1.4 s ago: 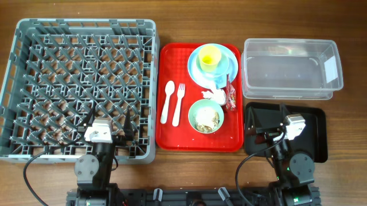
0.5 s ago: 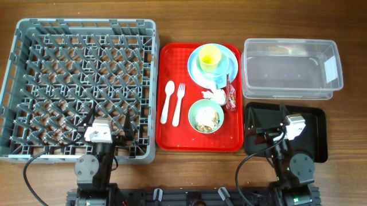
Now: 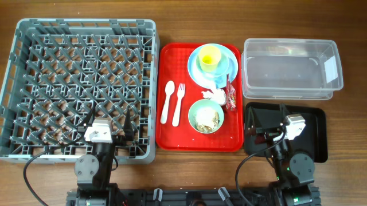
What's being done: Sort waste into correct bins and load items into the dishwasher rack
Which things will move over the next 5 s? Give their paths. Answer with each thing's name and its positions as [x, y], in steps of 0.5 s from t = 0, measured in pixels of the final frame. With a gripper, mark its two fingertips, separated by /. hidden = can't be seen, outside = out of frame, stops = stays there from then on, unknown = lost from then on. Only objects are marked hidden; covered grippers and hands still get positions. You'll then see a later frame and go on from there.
robot's left gripper: [94, 108]/[126, 110] [94, 108]/[126, 110] [94, 108]/[126, 110] [94, 108]/[126, 110] [92, 105]/[124, 107] [84, 95]/[121, 103] [116, 62]/[143, 59] [136, 98]/[165, 86] [171, 95]/[187, 95] [177, 91]/[186, 91] [175, 102]/[180, 102]

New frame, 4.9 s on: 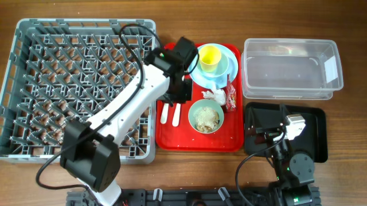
white plastic fork: [179, 105] [179, 105] [179, 105] [179, 104] [178, 100] [165, 97] [145, 96] stops
robot's left gripper: [176, 100]/[181, 100] [177, 102]/[180, 102] [176, 104]/[180, 104] [176, 105]/[180, 105] [182, 103]/[182, 103] [161, 89]/[161, 89] [142, 89]/[142, 89] [143, 91]/[143, 91] [138, 94]/[146, 94] [136, 81]/[145, 81] [149, 89]/[155, 89]

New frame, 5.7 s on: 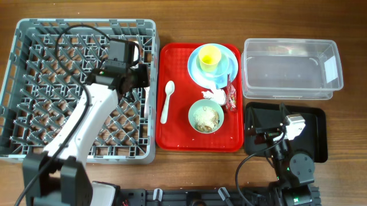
robot's left gripper: [140, 74]/[142, 74] [145, 81]/[145, 81] [145, 78]/[147, 78] [149, 71]/[174, 72] [187, 97]/[193, 99] [175, 100]/[179, 101] [167, 96]/[171, 96] [164, 97]/[169, 97] [172, 101]/[177, 101] [178, 101]/[178, 101] [167, 87]/[167, 87]

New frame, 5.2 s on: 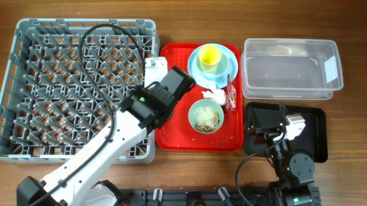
robot's left gripper: [150, 86]/[150, 86] [137, 82]/[138, 82] [141, 88]/[142, 88] [144, 87]/[145, 87] [156, 94]/[164, 93] [121, 89]/[149, 78] stops
robot's right gripper: [251, 107]/[280, 104] [251, 107]/[280, 104] [251, 107]/[280, 104] [251, 107]/[280, 104] [251, 107]/[280, 104] [248, 109]/[276, 104] [259, 103]/[294, 97] [226, 97]/[235, 95] [192, 120]/[201, 117] [192, 123]/[196, 122] [192, 127]/[197, 125]

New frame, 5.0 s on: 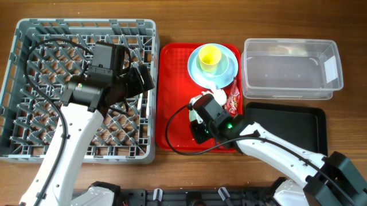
green bowl: [206, 116] [206, 116] [209, 117] [217, 113] [233, 113] [272, 125] [288, 123] [283, 123] [275, 119] [276, 116] [284, 113]
rice and food scraps: hidden hidden hidden hidden hidden [273, 127] [289, 126] [291, 127] hidden [280, 132] [285, 134]
robot's right gripper: [192, 127]/[197, 125] [194, 130]/[198, 127] [196, 129]/[197, 129] [194, 118]/[194, 118] [225, 110]/[225, 110] [261, 117]/[261, 117] [283, 112]/[283, 112] [282, 116]/[282, 116] [278, 112]/[278, 112] [284, 110]/[284, 110] [301, 109]/[301, 109]

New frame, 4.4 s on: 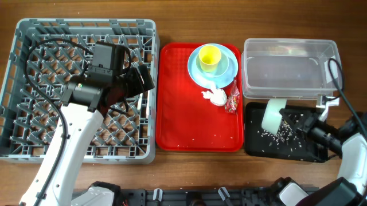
green bowl: [274, 116] [283, 114] [289, 112] [286, 112] [285, 112] [278, 113] [272, 114] [249, 116] [208, 124] [190, 124] [187, 124]
rice and food scraps: [279, 131] [284, 134] [287, 136] [285, 139] [285, 138] [285, 138] [285, 138] [287, 136] [288, 133] stops
robot's right gripper: [281, 111]/[281, 111] [302, 109]/[302, 109] [301, 108]/[301, 108] [298, 110]/[298, 110] [301, 108]/[301, 108] [291, 104]/[290, 104] [284, 107]/[284, 107] [255, 109]/[255, 109] [194, 126]/[194, 126] [175, 124]/[188, 119] [198, 104]/[211, 100]

